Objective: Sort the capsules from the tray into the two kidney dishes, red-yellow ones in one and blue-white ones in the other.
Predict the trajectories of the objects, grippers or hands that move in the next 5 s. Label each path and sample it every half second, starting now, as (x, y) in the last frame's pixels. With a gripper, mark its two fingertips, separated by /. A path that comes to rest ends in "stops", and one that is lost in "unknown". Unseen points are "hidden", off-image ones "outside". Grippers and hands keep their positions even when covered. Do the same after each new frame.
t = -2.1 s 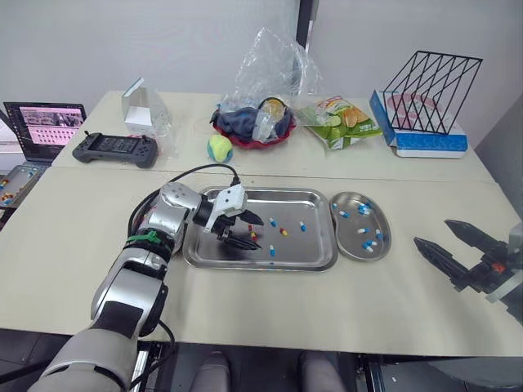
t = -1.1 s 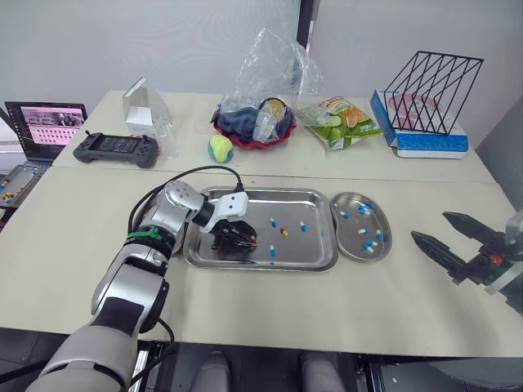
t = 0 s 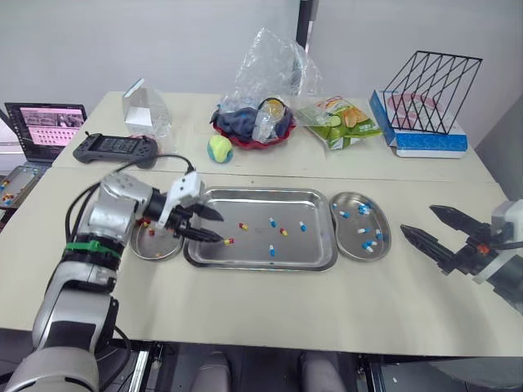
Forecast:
red-yellow capsule: (229, 241) (231, 241) (233, 241) hidden (156, 209) (161, 220) (165, 231) (169, 239) stops
left gripper: (224, 220)/(224, 240) (231, 229)/(231, 241) (239, 238)/(239, 243) (208, 196)/(207, 200) (158, 207)/(156, 211) (121, 205)/(132, 211) (84, 203)/(107, 212) (63, 200)/(95, 212) (108, 192)/(132, 209) (152, 184)/(170, 207) (202, 188)/(210, 215)
right gripper: (429, 207)/(400, 225) (426, 207)/(398, 226) (423, 207)/(395, 226) (419, 203)/(392, 223) (395, 197)/(377, 220) (405, 199)/(384, 219) (415, 200)/(391, 217) (421, 202)/(396, 217) (415, 205)/(392, 223) (409, 207)/(388, 230) (407, 216)/(386, 242)

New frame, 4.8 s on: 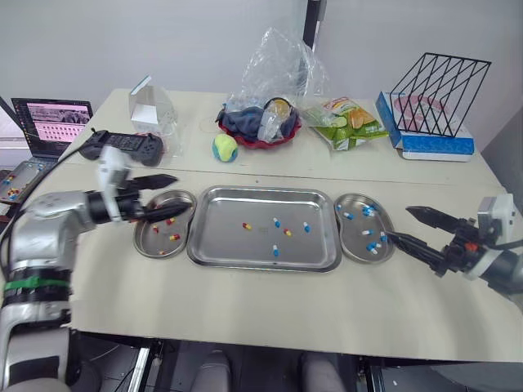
red-yellow capsule: (247, 226) (244, 226) hidden hidden hidden (178, 221) stops
left gripper: (179, 179)/(192, 205) (237, 203)/(238, 230) (249, 218)/(249, 228) (249, 216)/(249, 220) (203, 202)/(202, 205) (178, 202)/(183, 212) (135, 204)/(150, 217) (75, 205)/(101, 218) (40, 208)/(73, 220) (43, 211)/(75, 225) (67, 199)/(93, 218)
right gripper: (405, 208)/(385, 234) (409, 229)/(387, 255) (416, 231)/(391, 255) (410, 226)/(386, 250) (393, 219)/(373, 244) (383, 214)/(365, 238) (387, 210)/(368, 233) (399, 207)/(379, 227) (405, 202)/(384, 221) (402, 199)/(381, 218) (395, 198)/(374, 217)

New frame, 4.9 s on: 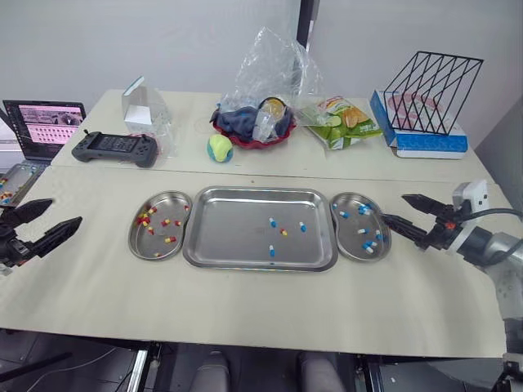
red-yellow capsule: (170, 239) (165, 241) hidden (156, 243) (156, 243) (156, 243) (156, 243) (160, 242) hidden hidden (153, 246)
red-yellow capsule: (177, 223) (172, 224) (165, 226) (163, 226) (163, 226) (163, 226) (163, 226) (167, 224) (163, 226) stops
blue-white capsule: (272, 251) (267, 249) (262, 250) (261, 250) hidden hidden hidden hidden hidden (330, 211) (328, 207)
blue-white capsule: (272, 222) (267, 221) (262, 221) (261, 221) (261, 221) hidden hidden (266, 221) (261, 222) stops
blue-white capsule: (302, 226) (298, 225) hidden hidden hidden hidden hidden (297, 225) (291, 224) stops
left gripper: (54, 199)/(83, 217) (117, 199)/(134, 223) (159, 206)/(170, 237) (148, 216)/(161, 249) (136, 223)/(153, 255) (137, 223)/(155, 255) (139, 223)/(158, 254) (139, 219)/(158, 250) (141, 214)/(159, 245) (143, 213)/(160, 244) (84, 211)/(110, 230)
right gripper: (401, 196)/(380, 215) (369, 208)/(348, 228) (289, 211)/(267, 236) (263, 225)/(248, 247) (260, 232)/(249, 253) (258, 236)/(250, 255) (256, 243)/(253, 254) (284, 214)/(284, 219) (330, 199)/(328, 203) (357, 193)/(343, 209) (435, 176)/(406, 191)

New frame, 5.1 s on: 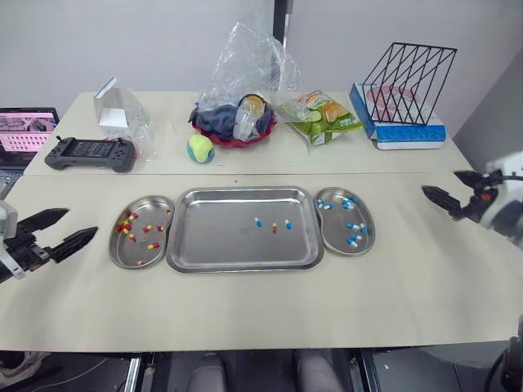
left gripper: (69, 210)/(98, 227) (46, 211)/(80, 223) (29, 211)/(67, 219) (54, 211)/(85, 225) (91, 214)/(117, 237) (108, 219)/(132, 247) (109, 223)/(133, 251) (108, 225)/(132, 253) (108, 227)/(132, 253) (96, 225)/(122, 249) (82, 223)/(109, 244)
right gripper: (454, 172)/(422, 187) (459, 186)/(427, 197) (462, 197)/(430, 205) (413, 184)/(388, 200) (319, 180)/(301, 205) (267, 199)/(255, 218) (257, 215)/(250, 226) (280, 200)/(277, 207) (325, 167)/(323, 172) (365, 163)/(354, 170) (403, 166)/(382, 177)

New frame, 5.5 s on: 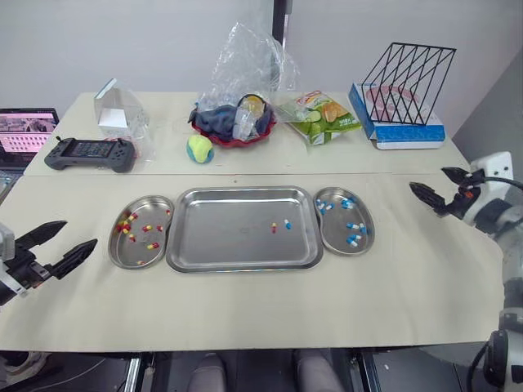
red-yellow capsule: (153, 246) (151, 247) (152, 247) (156, 245) hidden (168, 240) (168, 240) (168, 240) (168, 240) hidden hidden
red-yellow capsule: (159, 228) (159, 229) (159, 229) (162, 227) hidden (175, 224) (175, 224) (175, 224) (175, 224) hidden hidden
red-yellow capsule: (274, 228) (273, 228) (273, 228) (276, 228) (282, 228) (285, 229) (286, 229) (285, 228) (284, 225) hidden hidden
blue-white capsule: (328, 207) (328, 207) (328, 207) (331, 207) (337, 210) (341, 211) stops
blue-white capsule: (322, 211) (320, 210) (320, 210) (324, 211) (330, 213) (334, 214) stops
blue-white capsule: (288, 224) (287, 224) (287, 224) (289, 224) (295, 225) (299, 226) stops
left gripper: (67, 221)/(97, 239) (43, 228)/(78, 239) (45, 217)/(80, 229) (133, 192)/(158, 213) (207, 187)/(230, 208) (249, 201)/(274, 219) (265, 217)/(292, 231) (276, 222)/(291, 228) (275, 213)/(281, 216) (245, 184)/(251, 187) (192, 192)/(205, 196)
right gripper: (441, 169)/(409, 183) (476, 185)/(438, 194) (472, 185)/(435, 194) (430, 205)/(402, 218) (408, 218)/(386, 241) (403, 222)/(383, 250) (406, 223)/(385, 250) (409, 223)/(387, 248) (406, 220)/(384, 245) (397, 216)/(377, 242) (386, 215)/(369, 242)

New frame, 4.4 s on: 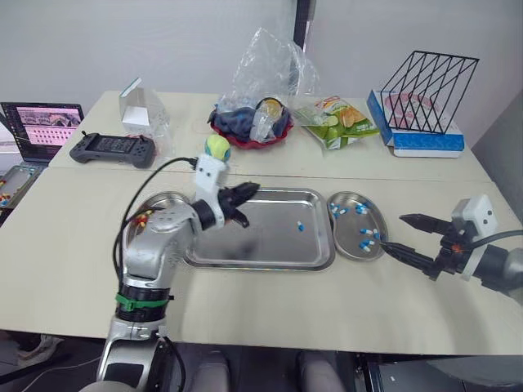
left gripper: (255, 183)/(260, 185) (203, 191)/(215, 194) (150, 198)/(169, 203) (107, 184)/(136, 194) (43, 212)/(76, 217) (55, 228)/(87, 237) (52, 227)/(85, 237) (48, 227)/(83, 238) (47, 225)/(82, 238) (54, 223)/(88, 237) (58, 225)/(92, 237)
right gripper: (399, 216)/(379, 243) (388, 216)/(371, 242) (378, 215)/(362, 241) (382, 207)/(367, 234) (438, 186)/(409, 204) (444, 192)/(411, 205) (393, 197)/(364, 213) (342, 202)/(318, 220) (299, 209)/(280, 228) (289, 219)/(278, 234) (290, 223)/(288, 229)

